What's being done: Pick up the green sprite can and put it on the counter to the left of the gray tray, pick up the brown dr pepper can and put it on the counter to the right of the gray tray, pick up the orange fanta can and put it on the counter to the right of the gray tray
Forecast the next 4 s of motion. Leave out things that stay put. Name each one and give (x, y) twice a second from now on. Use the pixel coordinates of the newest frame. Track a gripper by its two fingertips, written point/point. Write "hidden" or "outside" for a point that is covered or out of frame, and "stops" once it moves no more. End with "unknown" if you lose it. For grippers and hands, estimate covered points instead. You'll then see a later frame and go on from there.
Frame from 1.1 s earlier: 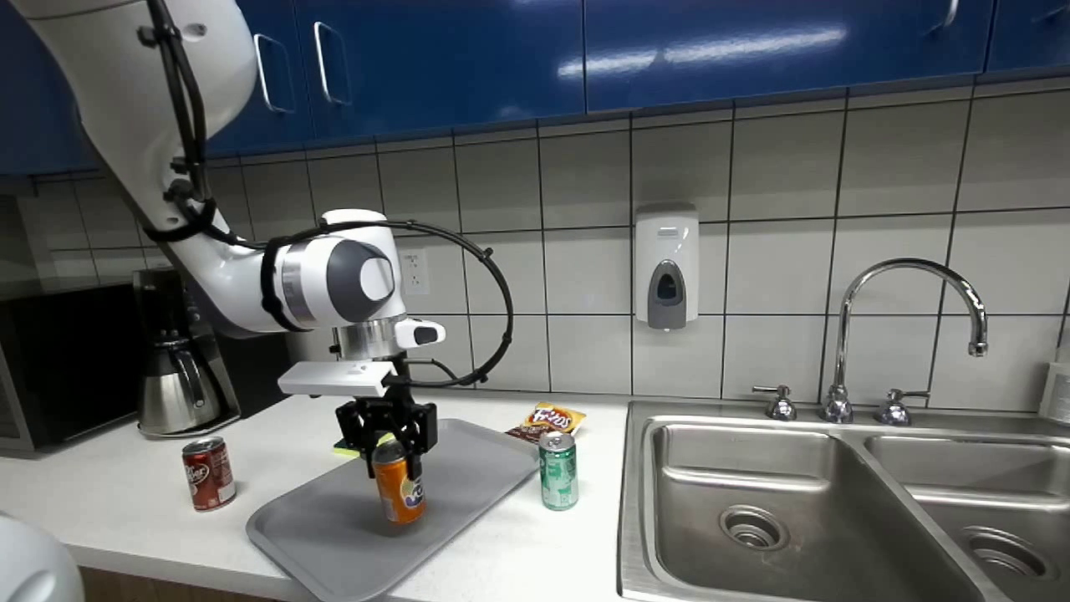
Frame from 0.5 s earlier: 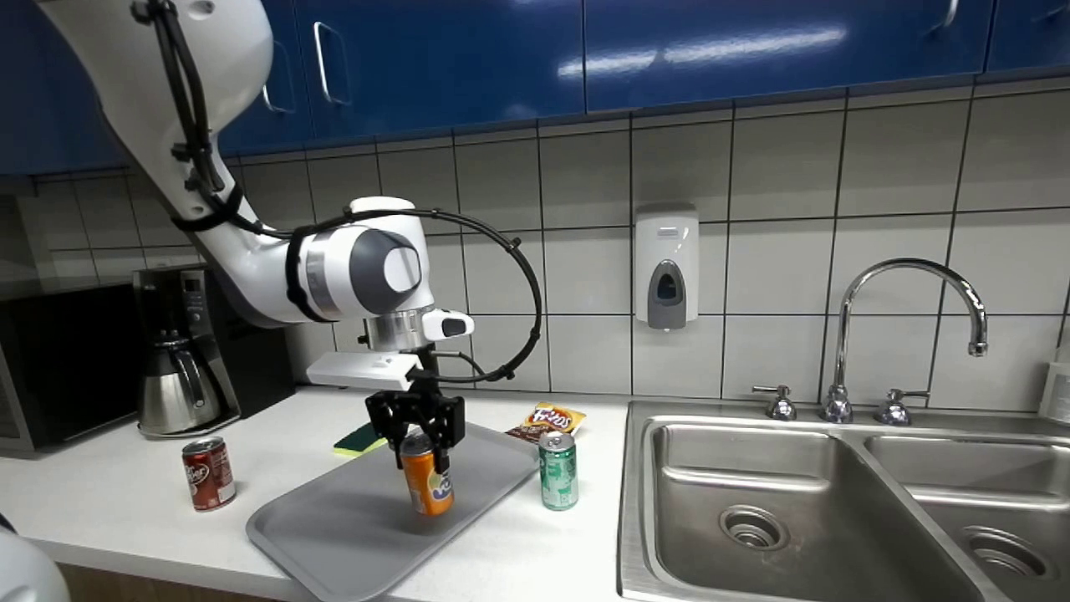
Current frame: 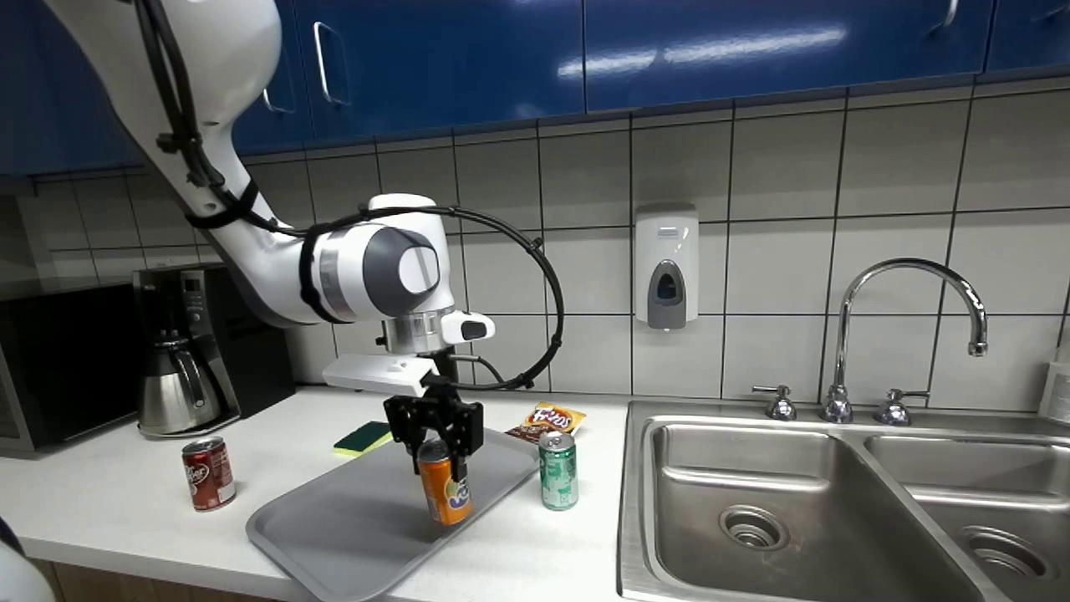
orange Fanta can: (445, 483) (459, 494) (471, 502) (481, 507) (493, 511) stops
gripper: (460, 478)/(424, 472) (475, 493)/(438, 485) (487, 499)/(450, 489) (497, 508)/(461, 497) (508, 509)/(472, 498) (511, 513)/(476, 502) (521, 505)/(469, 489) (514, 486)/(463, 472) (486, 455)/(435, 445)

